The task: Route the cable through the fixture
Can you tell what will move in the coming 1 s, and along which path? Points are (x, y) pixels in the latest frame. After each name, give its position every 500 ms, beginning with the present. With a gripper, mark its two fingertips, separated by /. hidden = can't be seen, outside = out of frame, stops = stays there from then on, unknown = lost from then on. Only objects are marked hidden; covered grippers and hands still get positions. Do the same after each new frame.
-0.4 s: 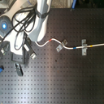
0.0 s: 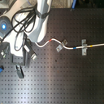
robot's right gripper: (26, 39)/(26, 38) (26, 41)/(26, 40) (25, 42)/(25, 41)

